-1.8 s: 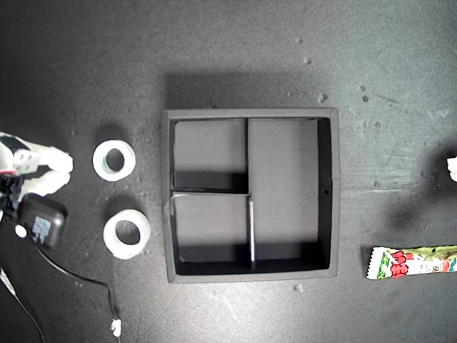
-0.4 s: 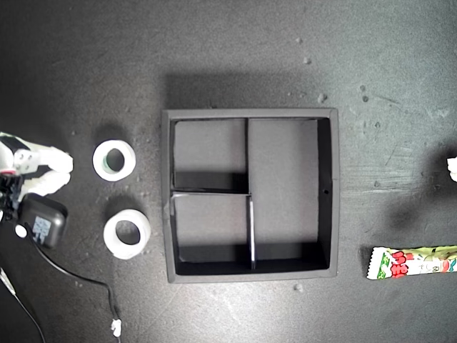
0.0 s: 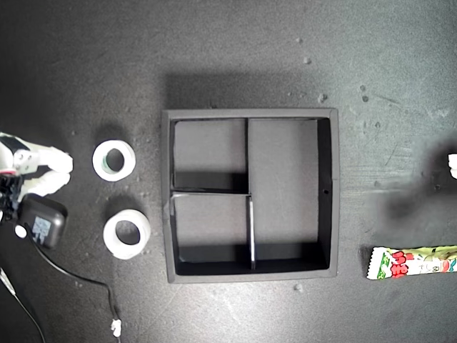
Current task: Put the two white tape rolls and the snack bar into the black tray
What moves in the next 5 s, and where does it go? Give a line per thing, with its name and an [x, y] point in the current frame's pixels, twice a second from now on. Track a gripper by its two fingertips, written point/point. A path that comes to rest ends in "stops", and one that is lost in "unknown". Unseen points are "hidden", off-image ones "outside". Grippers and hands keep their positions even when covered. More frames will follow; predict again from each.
white tape roll with green core: [114, 160] [114, 160] [114, 160] [114, 160] [114, 160] [114, 160] [112, 158] [108, 153] [111, 156] [114, 159] [136, 186]
colourful wrapped snack bar: [434, 260] [434, 260] [434, 260] [434, 260] [434, 260] [434, 260] [434, 260] [435, 260] [440, 259] [444, 258] [409, 241]
robot's left gripper: [56, 173]/[56, 173] [57, 169]/[57, 168] [69, 168]/[69, 168] [87, 155]/[87, 145] [101, 167]/[103, 154] [111, 190]/[113, 178] [108, 186]/[112, 169] [109, 167]/[109, 164] [108, 165]/[108, 163] [116, 176]/[117, 174] [131, 194]/[132, 192]
robot's right gripper: [450, 172]/[450, 171] [446, 149]/[446, 148] [425, 135]/[425, 135] [430, 139]/[430, 138] outside [449, 264]/[444, 238] [442, 287]/[436, 263] [441, 293]/[437, 265] [433, 283]/[434, 253] [444, 256]/[444, 253] [423, 247]/[422, 245]

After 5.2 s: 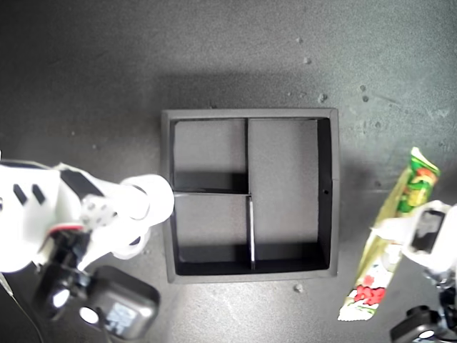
white tape roll with green core: [146, 200] [193, 234] [201, 241] [206, 243] [208, 246] stops
larger white tape roll: [127, 234] hidden [127, 234] [127, 234] [127, 234] hidden [127, 234] [127, 234] [127, 234] [127, 217] [134, 191]
colourful wrapped snack bar: [390, 236] [318, 233] [307, 183] [306, 177] [296, 166] [301, 166] stops
robot's left gripper: [147, 216]/[148, 214] [192, 249]/[193, 247] [200, 257]/[201, 255] [204, 256]/[205, 254] [204, 259]/[209, 249] [182, 247]/[187, 235] [115, 223]/[115, 206] [125, 260]/[127, 246] [128, 261]/[130, 246] [133, 237]/[134, 234] [138, 211]/[138, 208]
robot's right gripper: [388, 239]/[386, 237] [315, 238]/[311, 237] [305, 176]/[301, 174] [305, 180]/[300, 178] [308, 182]/[292, 173] [333, 173]/[309, 159] [404, 203]/[385, 183] [425, 254]/[412, 231] [451, 263]/[451, 262] [456, 294]/[456, 293] outside

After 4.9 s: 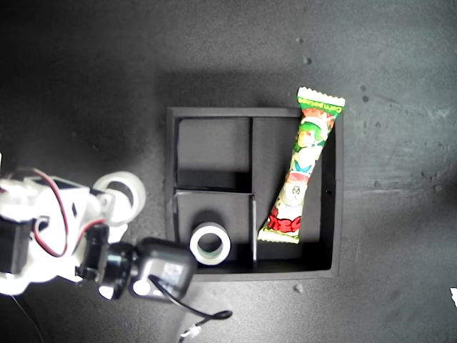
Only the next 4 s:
larger white tape roll: [119, 198] [195, 163] [207, 155] hidden hidden hidden [205, 159] stops
robot's left gripper: [126, 216]/[126, 214] [189, 184]/[190, 181] [200, 176]/[201, 173] [197, 176]/[203, 155] [151, 152]/[153, 139] [53, 147]/[53, 147] [58, 151]/[58, 151] [59, 153]/[59, 153] [58, 164]/[58, 164]
robot's right gripper: outside outside outside outside outside [448, 189]/[448, 188] [441, 172]/[441, 171] [450, 174]/[450, 174] [450, 171]/[450, 171]

